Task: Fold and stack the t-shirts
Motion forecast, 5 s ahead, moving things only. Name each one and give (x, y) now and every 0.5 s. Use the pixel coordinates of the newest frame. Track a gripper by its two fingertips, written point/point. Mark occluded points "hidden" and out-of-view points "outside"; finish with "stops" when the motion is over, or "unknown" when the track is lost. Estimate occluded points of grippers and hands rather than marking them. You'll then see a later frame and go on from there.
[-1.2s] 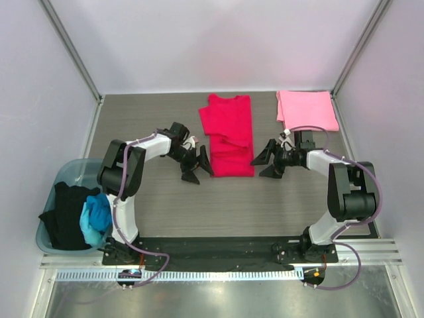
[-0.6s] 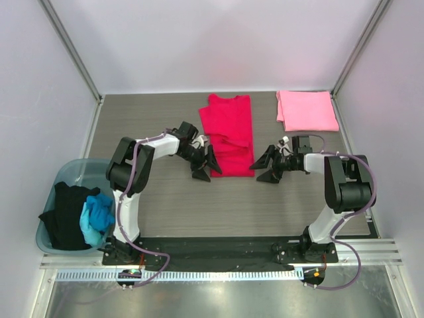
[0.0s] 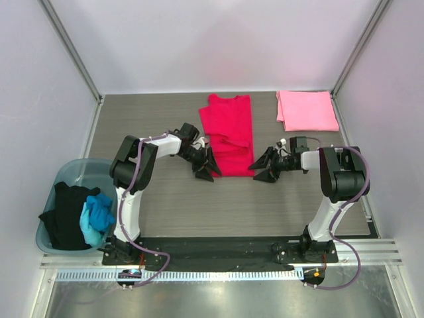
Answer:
red t-shirt: (229, 134) (230, 135) (230, 136) (231, 143) (231, 141) (229, 136) (229, 129) (233, 125) stops
robot's left gripper: (215, 180)/(221, 175) (217, 178)/(217, 178) (212, 163)/(212, 163) (207, 175)/(207, 175) (212, 156)/(212, 156) (211, 126)/(211, 126) (213, 109)/(213, 109) (204, 106)/(214, 105) (213, 94)/(217, 94) (223, 131)/(225, 129) (222, 136)/(224, 133)
robot's right gripper: (249, 169)/(254, 178) (250, 173)/(250, 173) (251, 171)/(251, 171) (253, 177)/(253, 177) (253, 168)/(253, 168) (251, 131)/(251, 131) (249, 117)/(249, 117) (251, 111)/(254, 114) (255, 105)/(262, 109) (253, 122)/(261, 127) (249, 121)/(256, 127)

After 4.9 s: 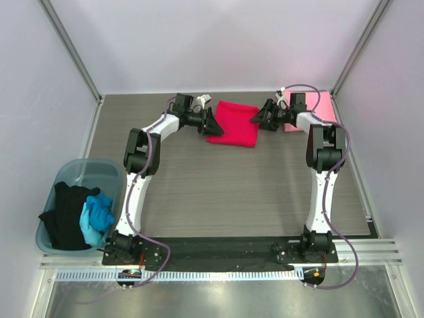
red t-shirt: (233, 125) (231, 124) (226, 127) (232, 127) (265, 115) (285, 101) (296, 101) (301, 104) (308, 103) (313, 102) (313, 102)
folded pink t-shirt: (307, 111) (307, 111) (307, 111) (307, 111) (307, 111) (307, 111) (308, 111) (309, 110) (314, 109) (318, 107) (318, 107)
robot's left gripper: (222, 135)/(224, 132) (222, 139)/(224, 137) (223, 140)/(225, 138) (214, 130)/(217, 129) (211, 130)/(215, 130) (211, 134)/(214, 134) (213, 136)/(217, 136) (214, 138)/(218, 138) (216, 140)/(221, 141) (216, 142)/(220, 142) (208, 136)/(217, 138)
robot's right gripper: (250, 122)/(257, 128) (245, 118)/(250, 124) (238, 126)/(240, 127) (247, 124)/(248, 124) (278, 106)/(280, 106) (293, 90)/(294, 89) (308, 91)/(309, 90) (319, 100)/(320, 99) (325, 98)/(327, 98) (326, 95)/(339, 95) (314, 82)/(334, 83)

